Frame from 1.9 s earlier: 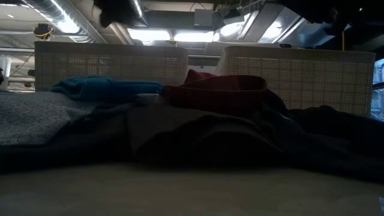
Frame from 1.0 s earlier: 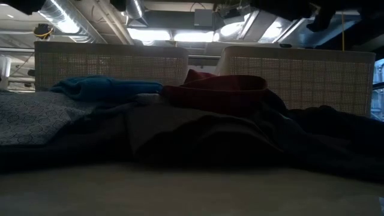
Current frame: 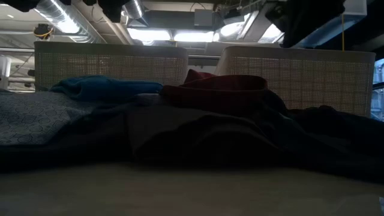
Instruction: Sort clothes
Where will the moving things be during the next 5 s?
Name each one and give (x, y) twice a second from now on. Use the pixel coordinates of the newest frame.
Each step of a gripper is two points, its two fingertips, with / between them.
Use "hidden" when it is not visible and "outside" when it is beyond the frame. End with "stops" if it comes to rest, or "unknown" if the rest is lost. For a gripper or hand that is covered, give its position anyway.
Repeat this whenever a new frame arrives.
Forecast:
teal blue garment: (107, 89) (107, 89) (107, 89) (109, 90) (131, 66) (181, 42) (239, 37) (259, 57) (279, 78) hidden hidden
robot's left gripper: outside outside (129, 9)/outside stops
robot's right gripper: (287, 44)/(282, 45) (204, 20)/(191, 19) (147, 80)/(142, 66) (145, 89)/(142, 82) (149, 44)/(149, 44) outside outside outside (269, 37)/(269, 36) (266, 61)/(266, 59) (275, 38)/(271, 33)

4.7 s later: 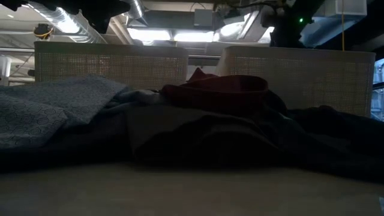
small dark teal cloth: hidden hidden hidden hidden hidden hidden hidden hidden hidden (308, 50) (243, 13)
robot's right gripper: (268, 61)/(266, 56) (283, 25)/(278, 25) (343, 13)/(325, 23) outside outside outside outside outside outside (315, 18)/(313, 18) outside

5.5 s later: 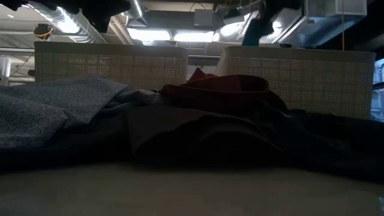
black garment: (331, 128) (331, 128) (331, 128) (331, 128) (331, 128) (332, 128) (333, 130) (335, 124) (338, 113) (336, 95) (309, 51)
robot's right gripper: (261, 25)/(261, 24) (261, 56)/(260, 56) (263, 60)/(258, 57) (261, 24)/(251, 23) (309, 14)/(283, 19) (351, 93)/(316, 88) (344, 138)/(316, 125) (344, 154)/(337, 151) (350, 131)/(346, 130) (339, 67)/(337, 67) (281, 7)/(280, 6)

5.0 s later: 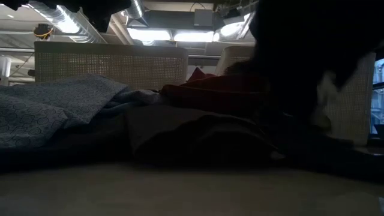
black garment: (309, 51) (252, 19) (252, 24) (273, 54) hidden hidden hidden hidden hidden hidden hidden
robot's right gripper: (281, 7)/(280, 6) outside outside (265, 8)/(265, 7) (271, 52)/(271, 51) (271, 57)/(267, 53) (264, 42)/(258, 41) (240, 7)/(227, 8) (219, 38)/(193, 28) (202, 85)/(178, 71) (192, 101)/(182, 95)

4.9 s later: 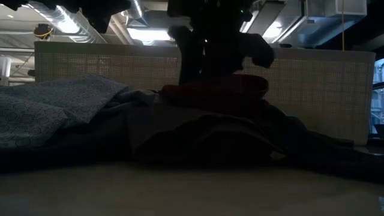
gray sock: hidden hidden hidden (192, 58) (203, 37) (239, 25) (274, 23) (269, 41) (270, 47) hidden hidden
robot's right gripper: (193, 98)/(181, 91) (190, 100)/(187, 98) (192, 87)/(191, 87) (197, 16)/(197, 16) outside outside outside (267, 1)/(267, 1) (257, 27)/(257, 27) (255, 43)/(255, 43) (261, 47)/(256, 44)

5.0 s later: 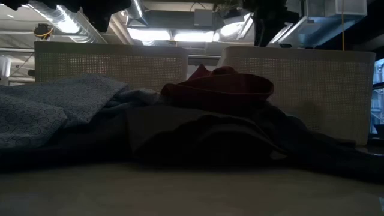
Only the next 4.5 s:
red garment: (218, 91) (218, 91) (218, 91) (218, 91) (219, 92) (220, 93) (219, 93) (218, 93) (218, 94) (212, 80)
robot's right gripper: (261, 47)/(256, 44) (249, 37)/(243, 34) (229, 14)/(218, 13) (213, 57)/(199, 52) (214, 85)/(197, 80) (205, 89)/(186, 83) (204, 97)/(191, 85) (214, 100)/(201, 87) (204, 98)/(204, 98) (199, 64)/(198, 63)

